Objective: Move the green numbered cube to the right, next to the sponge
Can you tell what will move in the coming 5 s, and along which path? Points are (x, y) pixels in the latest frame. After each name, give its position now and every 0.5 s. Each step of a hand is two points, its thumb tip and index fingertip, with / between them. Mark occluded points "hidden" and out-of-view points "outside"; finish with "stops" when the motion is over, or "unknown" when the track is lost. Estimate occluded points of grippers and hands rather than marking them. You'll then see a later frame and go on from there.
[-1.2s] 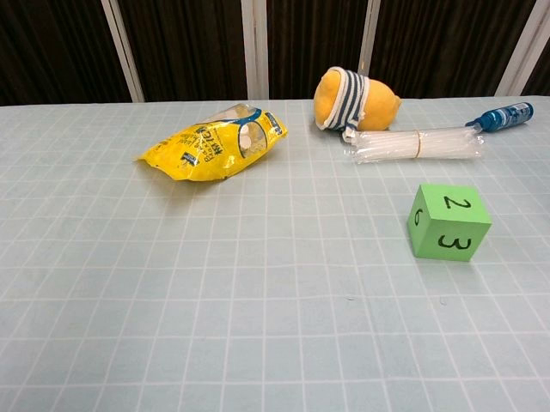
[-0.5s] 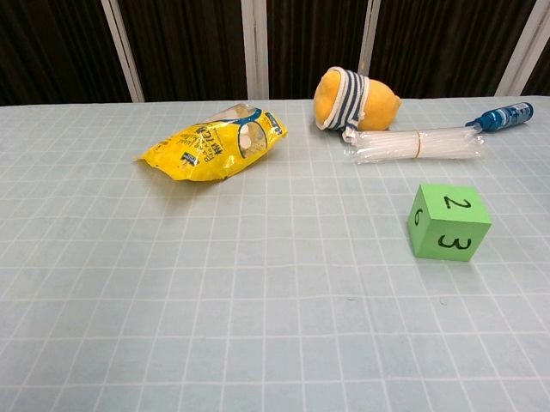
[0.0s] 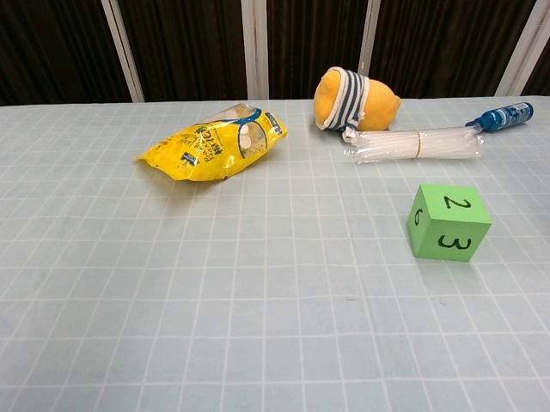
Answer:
green numbered cube: (448, 221) (448, 221) (448, 221) (448, 221) (448, 221) (448, 221) (448, 221) (452, 222) (466, 223) (480, 224) (495, 224)
five-fingered robot hand: outside outside (546, 172)/(484, 165) (475, 173)/(422, 164) (447, 188)/(402, 182) (451, 210)/(410, 205) (454, 217)/(412, 211) (469, 226)/(427, 220) (496, 234)/(451, 227) (526, 242)/(478, 236) (546, 244)/(504, 238)

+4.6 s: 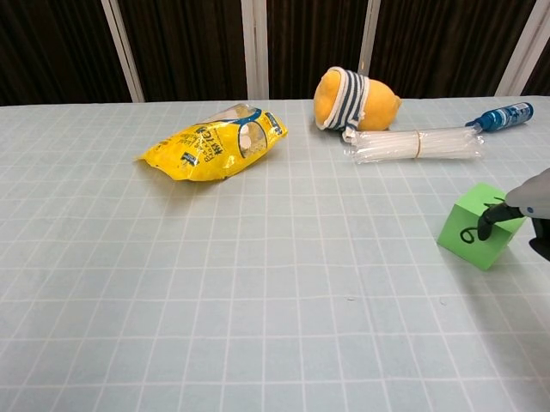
green numbered cube: (483, 225) (498, 224) (505, 220) (510, 217) (515, 214) (517, 211) (514, 206) (519, 210) stops
five-fingered robot hand: (532, 244)/(483, 237) (548, 244)/(510, 239) (548, 238)/(527, 232) (548, 229)/(543, 222) outside outside (548, 205)/(548, 197) outside outside outside outside

